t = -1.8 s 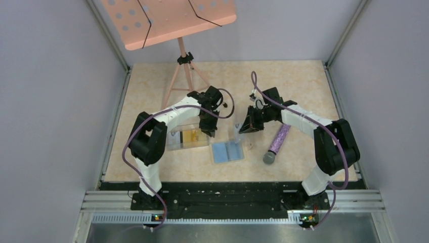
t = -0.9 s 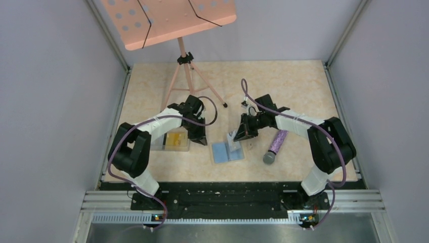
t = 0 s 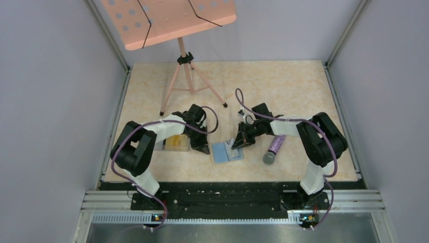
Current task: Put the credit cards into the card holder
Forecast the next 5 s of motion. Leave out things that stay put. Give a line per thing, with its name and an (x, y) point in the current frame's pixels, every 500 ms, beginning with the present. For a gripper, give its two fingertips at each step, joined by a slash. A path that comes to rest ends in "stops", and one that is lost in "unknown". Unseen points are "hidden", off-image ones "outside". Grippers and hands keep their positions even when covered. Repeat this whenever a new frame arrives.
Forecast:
beige card holder with blue sleeves: (227, 152) (227, 152) (228, 152) (229, 152) (229, 152) (235, 150) stops
robot's left gripper: (209, 153)/(209, 153) (209, 154)/(209, 154) (210, 155)/(210, 155) (211, 156)/(211, 156) (211, 156)/(211, 156) (213, 156)/(213, 156) (213, 156)/(213, 156) (215, 155)/(215, 155) (217, 153)/(217, 153) (213, 147)/(219, 146) (214, 152)/(220, 149)
robot's right gripper: (232, 148)/(232, 148) (230, 150)/(230, 150) (229, 150)/(229, 150) (227, 150)/(227, 150) (226, 150)/(227, 151) (225, 148)/(234, 148) (227, 145)/(239, 143) (231, 147)/(239, 145) (228, 152)/(231, 152) (226, 148)/(234, 147) (239, 151)/(239, 151)

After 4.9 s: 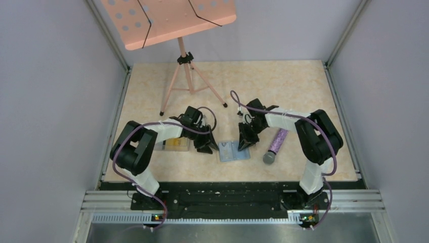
beige card holder with blue sleeves: (235, 151) (235, 150) (235, 149) (235, 148) (231, 147) (228, 146) stops
robot's left gripper: (213, 152)/(219, 149) (221, 148)/(225, 145) (229, 145)/(231, 144) (221, 145)/(221, 145) (211, 139)/(211, 139) (225, 142)/(230, 141) (231, 147)/(236, 144) (230, 147)/(230, 147) (223, 148)/(223, 148) stops
robot's right gripper: (239, 150)/(240, 150) (238, 152)/(238, 152) (238, 152)/(238, 152) (236, 144)/(237, 144) (235, 143)/(237, 143) (234, 137)/(237, 137) (235, 134)/(237, 135) (231, 139)/(231, 139) (233, 143)/(233, 143) (232, 139)/(232, 139) (239, 132)/(239, 132)

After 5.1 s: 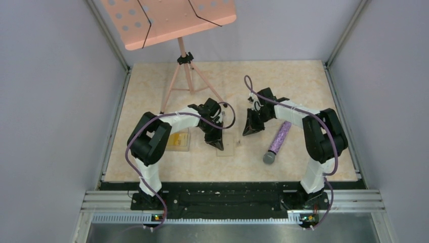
robot's left gripper: (223, 149)/(223, 149) (223, 149)/(223, 149) (222, 149)/(223, 149) (213, 137)/(220, 138) (193, 131)/(211, 128) (218, 139)/(223, 138) (222, 144)/(222, 144) (226, 145)/(226, 145) (234, 142)/(238, 141) (235, 142)/(239, 141) (234, 142)/(234, 142)
robot's right gripper: (243, 135)/(243, 135) (242, 142)/(242, 142) (232, 140)/(232, 140) (232, 138)/(232, 138) (238, 135)/(238, 135) (242, 141)/(242, 141) (236, 135)/(236, 135) (230, 140)/(230, 140) stops

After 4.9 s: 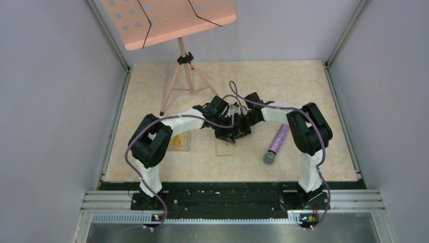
robot's left gripper: (235, 142)/(235, 142) (231, 141)/(231, 141) (227, 144)/(227, 144) stops

